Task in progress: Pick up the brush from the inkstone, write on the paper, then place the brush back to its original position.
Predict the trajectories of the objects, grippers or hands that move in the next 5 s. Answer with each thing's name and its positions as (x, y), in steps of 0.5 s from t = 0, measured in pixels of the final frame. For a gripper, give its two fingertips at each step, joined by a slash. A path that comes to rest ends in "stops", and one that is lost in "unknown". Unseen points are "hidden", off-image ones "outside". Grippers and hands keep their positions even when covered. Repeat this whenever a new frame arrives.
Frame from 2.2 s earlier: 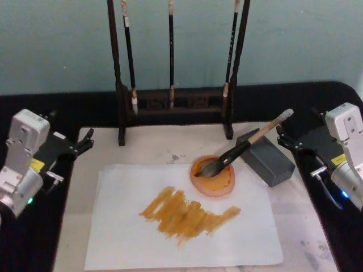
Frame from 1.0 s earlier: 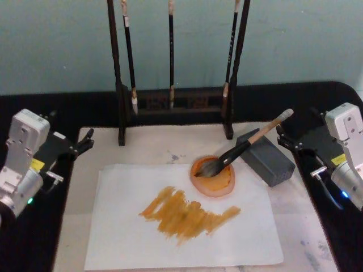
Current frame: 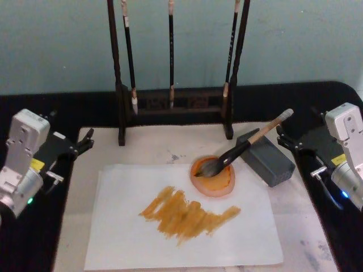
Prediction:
right gripper: (278, 127)/(313, 109) (291, 136)/(312, 122) (304, 145)/(311, 135) (310, 150)/(308, 144) (294, 135)/(295, 141) (277, 121)/(283, 137) (273, 113)/(279, 131) (275, 114)/(279, 127) (276, 117)/(278, 124) stops

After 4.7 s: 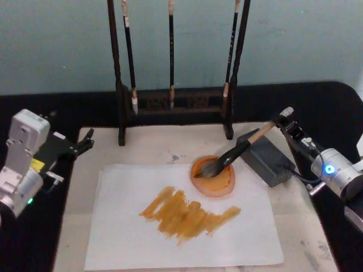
large calligraphy brush with wooden handle: (240, 147) (241, 147) (243, 137) (226, 125) (201, 131) (195, 146) (190, 161) (191, 164) (198, 159) (196, 162) (189, 169)
right gripper: (276, 118)/(278, 122) (276, 117)/(279, 121) (277, 103)/(280, 108) (255, 79)/(260, 82) (218, 77)/(224, 78) (205, 96)/(211, 95) (192, 115)/(198, 113) (191, 122)/(197, 118) (198, 120)/(204, 116) (196, 122)/(203, 119) (188, 127)/(195, 123)

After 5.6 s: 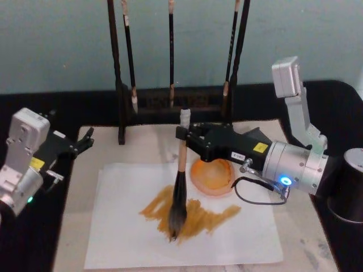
large calligraphy brush with wooden handle: (180, 178) (194, 169) (204, 160) (204, 154) (192, 151) (193, 143) (211, 130) (240, 123) (256, 124) (250, 138) (245, 144)
right gripper: (179, 133)/(187, 129) (193, 126)/(201, 122) (205, 119)/(212, 115) (206, 112)/(213, 109) (196, 108)/(203, 105) (198, 100)/(205, 98) (225, 84)/(232, 84) (268, 81)/(273, 84) (292, 89)/(295, 93) (286, 105)/(289, 110) (279, 110)/(282, 115)

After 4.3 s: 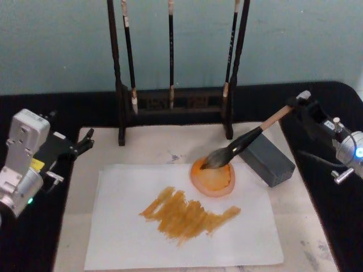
large calligraphy brush with wooden handle: (254, 134) (245, 143) (245, 144) (245, 145) (244, 146) stops
right gripper: (290, 101)/(293, 107) (279, 110)/(282, 115) (278, 111)/(281, 116) (277, 111)/(280, 116) (275, 112)/(278, 117) (277, 113)/(280, 121) (276, 107)/(281, 126) (275, 105)/(281, 128) (277, 100)/(295, 113) (279, 94)/(308, 98) (273, 106)/(308, 101)

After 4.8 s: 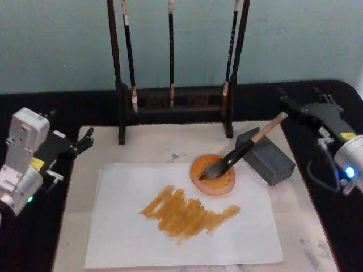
right gripper: (281, 91)/(316, 90) (261, 127)/(296, 117) (245, 156)/(281, 140) stops

